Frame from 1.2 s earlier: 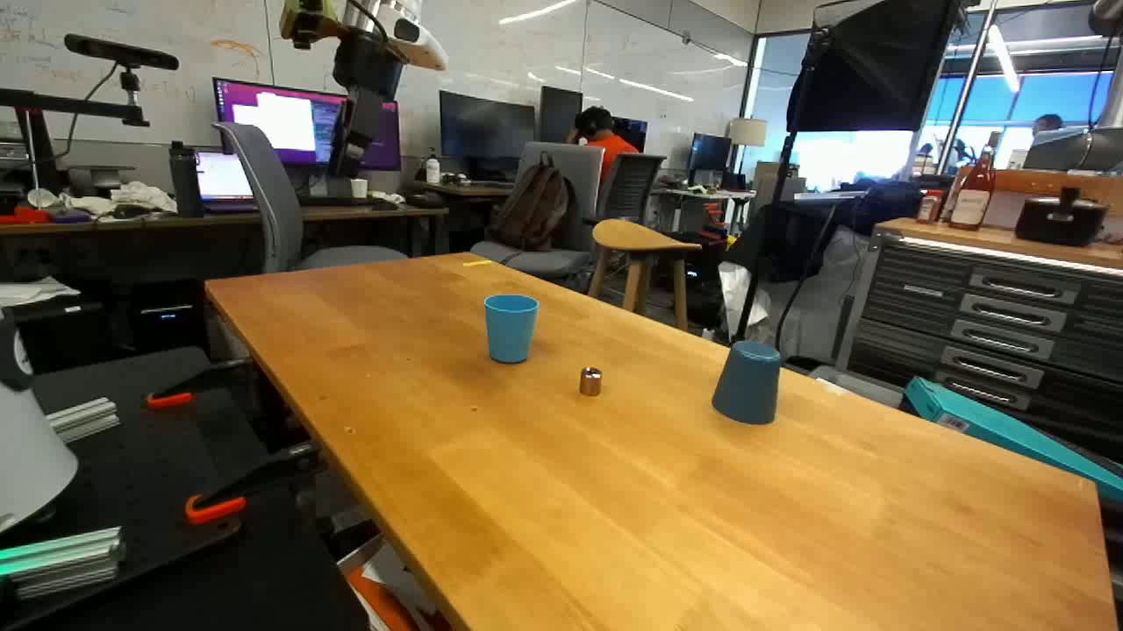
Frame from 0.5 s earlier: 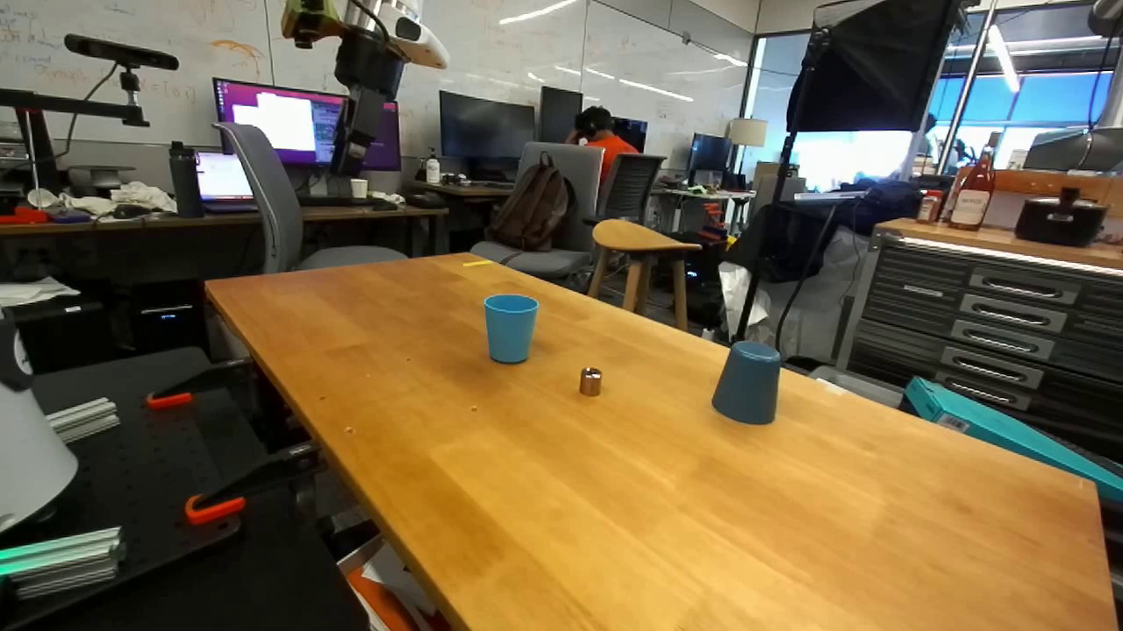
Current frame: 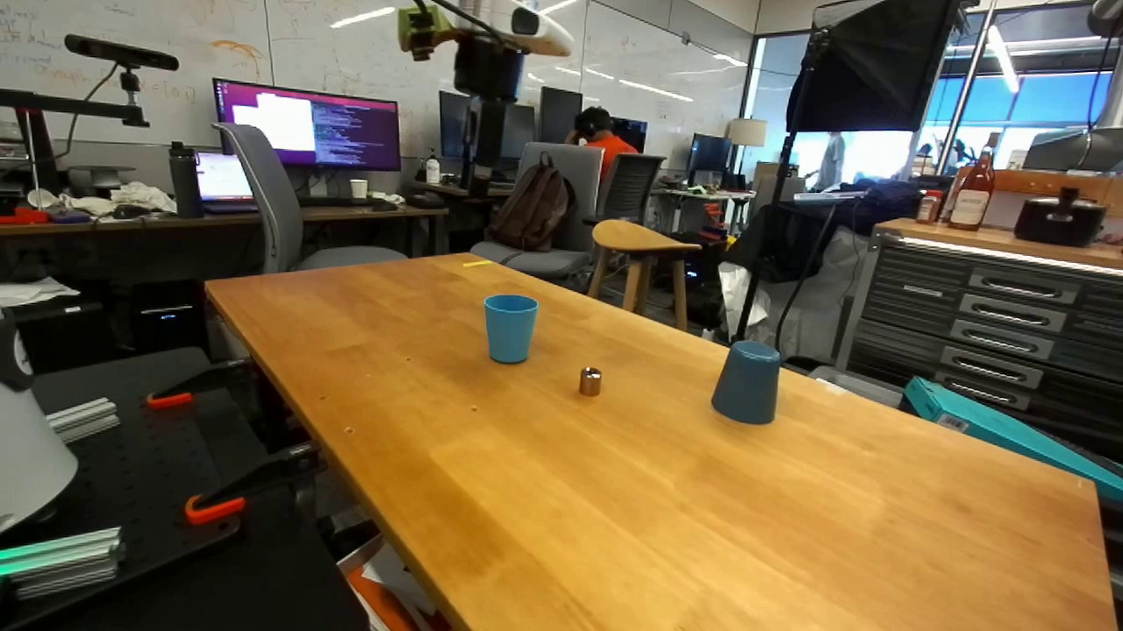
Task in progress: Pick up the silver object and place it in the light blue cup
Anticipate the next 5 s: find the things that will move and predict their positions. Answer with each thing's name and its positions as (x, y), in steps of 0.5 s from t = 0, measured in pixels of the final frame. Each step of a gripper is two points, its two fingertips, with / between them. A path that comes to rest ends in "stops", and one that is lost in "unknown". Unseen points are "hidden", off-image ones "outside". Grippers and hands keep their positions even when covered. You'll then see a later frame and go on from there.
small silver metal cylinder: (590, 380) (590, 380) (590, 380) (590, 380) (590, 380) (589, 377) (579, 331) (533, 256) hidden hidden hidden
gripper: (479, 199)/(468, 191) (587, 301)/(574, 279) (604, 359)/(592, 332) (596, 379)/(589, 349) (595, 387)/(590, 358) (588, 389)/(587, 377) (580, 345)/(578, 334) (534, 261)/(530, 251) (513, 276)/(510, 266) (510, 300)/(508, 289) (524, 302)/(519, 283)

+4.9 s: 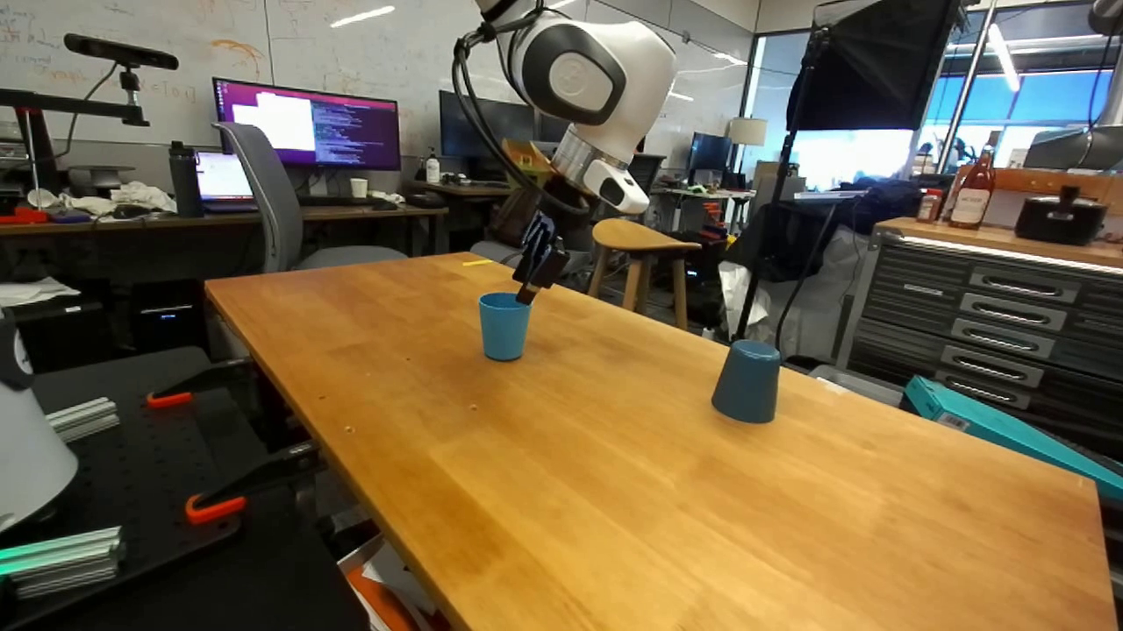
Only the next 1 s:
gripper: (522, 304)/(518, 283) (526, 273)/(524, 270) (549, 211)/(533, 204)

